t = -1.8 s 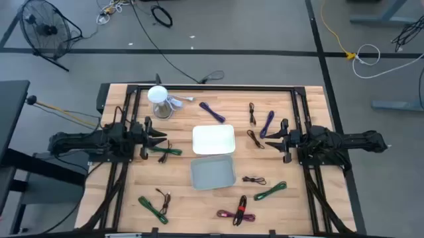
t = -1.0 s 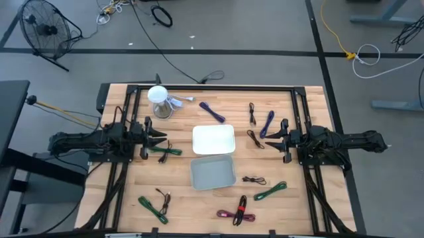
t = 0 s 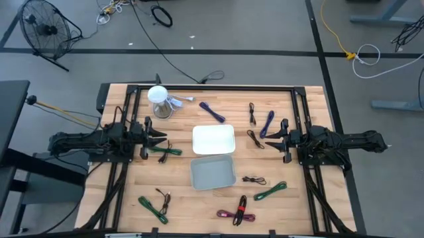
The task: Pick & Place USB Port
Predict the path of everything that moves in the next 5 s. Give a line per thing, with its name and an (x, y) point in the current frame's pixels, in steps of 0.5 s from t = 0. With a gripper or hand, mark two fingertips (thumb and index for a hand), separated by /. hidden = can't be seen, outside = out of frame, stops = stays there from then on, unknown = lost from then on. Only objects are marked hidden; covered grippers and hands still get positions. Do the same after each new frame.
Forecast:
robot's left gripper: (167, 135)/(167, 139) (167, 133)/(167, 136) (166, 127)/(167, 130) (165, 124)/(165, 127) stops
robot's right gripper: (265, 143)/(265, 138) (265, 136)/(265, 131) (269, 130)/(269, 125) (285, 108)/(287, 104) (285, 95)/(290, 92) (265, 105)/(275, 99) (250, 111)/(260, 104) (249, 115)/(258, 109) (246, 118)/(256, 112) (248, 118)/(253, 114) (251, 116)/(251, 116)

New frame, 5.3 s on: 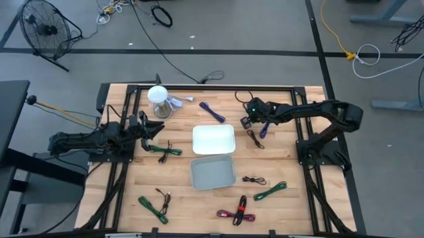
black USB cable: (250, 112) (247, 102) (237, 112) (224, 125) (213, 135) (213, 137) (212, 139) (212, 140) (211, 138) (212, 134) (217, 138)
robot's left gripper: (164, 123)/(165, 126) (164, 123)/(164, 126) (162, 123)/(162, 126) (165, 123)/(164, 126) (184, 128)/(183, 134) (210, 131)/(209, 141) (211, 137)/(210, 142) (211, 139)/(211, 140) (208, 127)/(208, 127) (215, 132)/(215, 132) (218, 133)/(219, 135)
robot's right gripper: (249, 114)/(249, 114) (247, 106)/(247, 106) (238, 116)/(238, 116) (219, 134)/(219, 134) (215, 135)/(215, 135) (215, 139)/(215, 139) (216, 139)/(216, 139) (217, 139)/(218, 136) (230, 128)/(233, 122) stops

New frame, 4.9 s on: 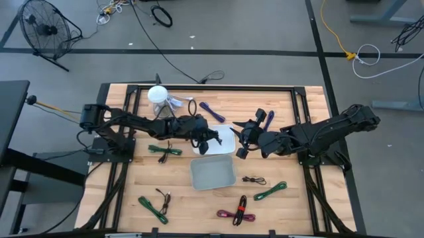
human hand: outside outside outside outside outside (184, 233)/(179, 227) (193, 228)/(189, 220) (193, 228)/(189, 220) outside outside outside
robot's left gripper: (218, 134)/(218, 135) (217, 130)/(218, 136) (216, 128)/(218, 134) (204, 107)/(207, 114) (196, 93)/(197, 100) (200, 98)/(199, 105) (205, 101)/(203, 107) (205, 104)/(203, 110) (203, 107)/(203, 108) (201, 102)/(201, 102) (194, 111)/(194, 111)

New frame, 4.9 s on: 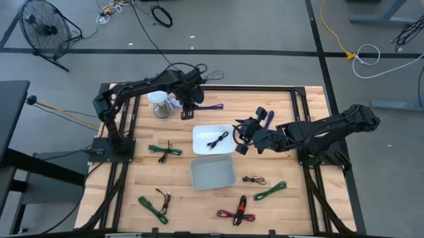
blue bundled cable: (206, 107) (206, 125) (202, 156) (208, 175) (214, 180) (217, 175) (212, 174) (208, 174) stops
robot's left gripper: (194, 110)/(194, 110) (192, 128)/(192, 128) (185, 157)/(185, 157) (190, 184)/(190, 184) (200, 184)/(200, 185) (203, 177)/(203, 178) (200, 174)/(200, 176) (200, 172)/(200, 175) (201, 163)/(201, 166) (191, 137)/(191, 138) (193, 118)/(193, 118)
robot's right gripper: (233, 124)/(236, 120) (238, 115)/(241, 111) (247, 106)/(250, 103) stops

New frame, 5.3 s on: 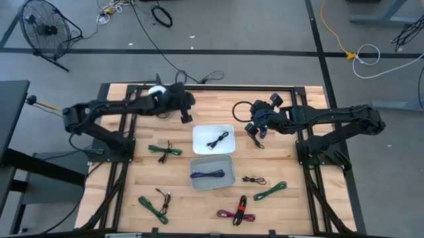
robot's left gripper: (196, 101)/(196, 101) (196, 96)/(196, 97) (198, 100)/(198, 100) (181, 113)/(181, 113) (177, 132)/(177, 132) (173, 150)/(173, 150) (169, 152)/(169, 152) (166, 154)/(169, 157) (167, 150)/(172, 154) (164, 150)/(168, 154) (167, 155)/(168, 155)
robot's right gripper: (250, 110)/(253, 106) (253, 111)/(256, 107) (259, 97)/(263, 93) (257, 97)/(260, 94) (254, 95)/(257, 92) (254, 95)/(257, 92) (252, 95)/(255, 91) (248, 99)/(251, 95) stops

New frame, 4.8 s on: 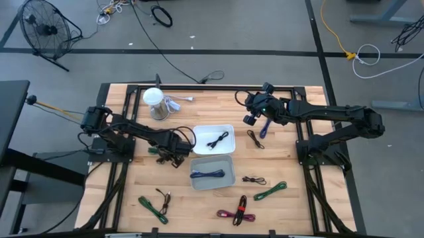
black USB cable: (164, 154) (165, 153) (187, 140) (210, 128) (213, 131) (214, 135) (221, 139) stops
robot's left gripper: (167, 155)/(168, 155) (167, 153)/(168, 153) (190, 138)/(190, 138) (210, 131)/(210, 131) (213, 133)/(213, 134) (213, 133)/(213, 136) (212, 127)/(213, 132) (210, 124)/(210, 129) (213, 122)/(213, 127) stops
robot's right gripper: (246, 100)/(248, 96) (246, 100)/(248, 96) (245, 99)/(248, 95) (245, 99)/(248, 95) (245, 99)/(248, 95) (246, 98)/(248, 94) (247, 99)/(250, 95) (262, 113)/(265, 110) (266, 122)/(269, 121) (264, 127)/(269, 127) (259, 126)/(267, 126)

